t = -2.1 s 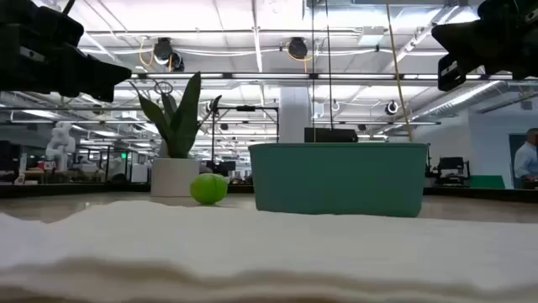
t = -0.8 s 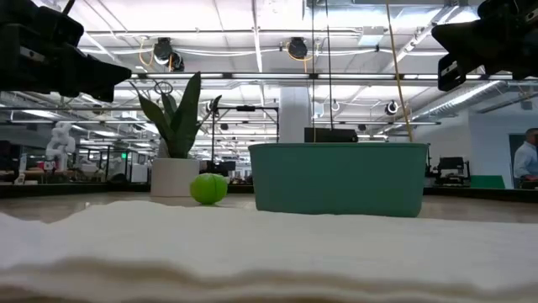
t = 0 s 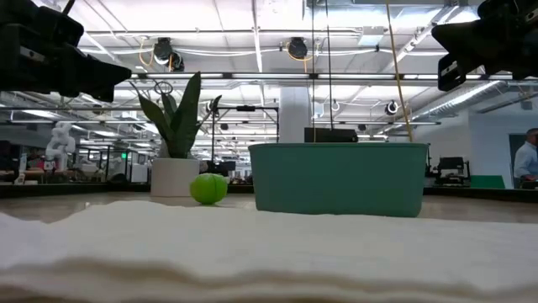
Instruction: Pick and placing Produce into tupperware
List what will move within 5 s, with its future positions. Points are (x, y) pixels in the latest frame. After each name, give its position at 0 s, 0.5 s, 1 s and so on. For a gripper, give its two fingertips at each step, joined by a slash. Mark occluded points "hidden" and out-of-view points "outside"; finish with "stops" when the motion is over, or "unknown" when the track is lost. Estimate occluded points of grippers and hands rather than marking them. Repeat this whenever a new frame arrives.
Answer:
robot's left gripper: (130, 74)/(128, 73) (130, 74)/(128, 73) (131, 68)/(129, 67) (130, 52)/(128, 50) (135, 50)/(133, 49) (150, 73)/(150, 71) (172, 11)/(171, 9) outside outside outside (223, 15)/(223, 13)
robot's right gripper: (433, 34)/(433, 34) (433, 33)/(433, 33) (434, 31)/(434, 31) (433, 32)/(433, 32) (434, 29)/(434, 29) (433, 26)/(433, 26) (433, 26)/(433, 26) (433, 26)/(433, 26) (424, 35)/(424, 35) (420, 41)/(420, 41) (420, 41)/(420, 41)

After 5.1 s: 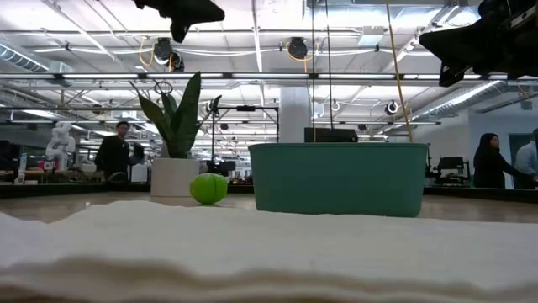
robot's left gripper: (226, 18)/(226, 16) (227, 37)/(228, 36) (228, 57)/(228, 56) (229, 89)/(228, 88) (217, 97)/(216, 96) (216, 96)/(215, 95) (221, 117)/(220, 116) (229, 113)/(227, 113) (232, 112)/(232, 110) (229, 113)/(227, 112) (233, 115)/(223, 110)

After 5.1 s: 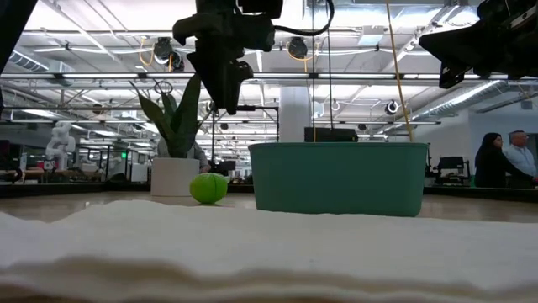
green lime: (208, 189) (208, 189) (208, 189) (208, 189) (208, 189) (208, 189) (209, 189) (210, 189) (219, 169) (233, 137) (238, 122)
robot's left gripper: (234, 116)/(221, 109) (224, 140)/(203, 137) (229, 154)/(209, 148) (230, 168)/(211, 167) (227, 183)/(207, 185) (228, 188)/(208, 191) (224, 189)/(211, 190) (225, 188)/(213, 189) (232, 171)/(221, 172) (248, 136)/(238, 134) (255, 117)/(246, 115)

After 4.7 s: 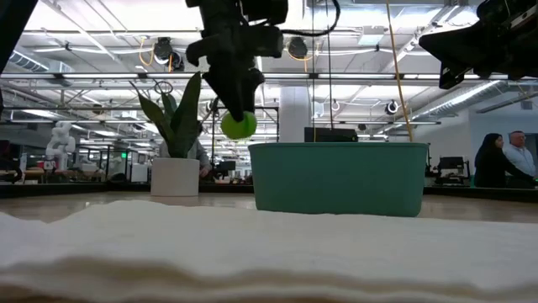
green lime: (239, 125) (238, 120) (244, 106) (281, 72) (306, 51) (313, 62) (316, 91) (313, 115) (311, 110) (319, 132) (314, 155)
robot's left gripper: (252, 124)/(242, 122) (250, 119)/(241, 117) (255, 106)/(248, 102) (287, 78)/(279, 70) (321, 40)/(316, 28) (320, 65)/(316, 55) (325, 90)/(321, 80) (323, 116)/(320, 108) (323, 111)/(315, 93) (330, 131)/(322, 116) (322, 154)/(308, 144)

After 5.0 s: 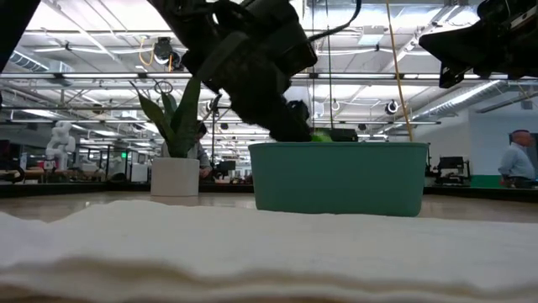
teal plastic container: (338, 178) (331, 178) (324, 178) (320, 178) stops
robot's left gripper: (322, 154)/(308, 144) (316, 178)/(301, 175) (315, 180)/(299, 177) (312, 183)/(292, 180) (318, 173)/(300, 170) (321, 143)/(306, 137) (304, 139)/(302, 138) (295, 75)/(295, 75) (275, 23)/(275, 23) outside outside

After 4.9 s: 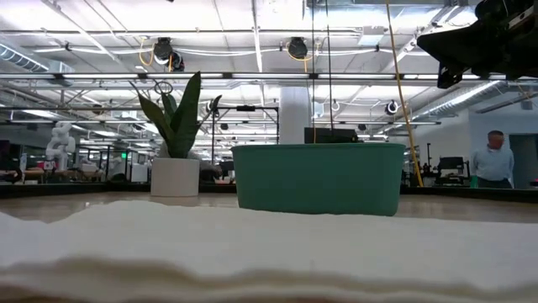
robot's left gripper: outside outside (192, 4)/(192, 4) (168, 27)/(168, 27) (165, 54)/(165, 54) (161, 60)/(161, 60) (161, 67)/(160, 66) stops
robot's right gripper: (418, 43)/(418, 43) (418, 44)/(418, 44) (418, 44)/(418, 44) (418, 44)/(418, 44) (418, 44)/(418, 44) (418, 44)/(418, 44) (408, 51)/(408, 51) (384, 49)/(384, 49) (353, 45)/(353, 45) (334, 30)/(334, 30) (326, 40)/(326, 40)

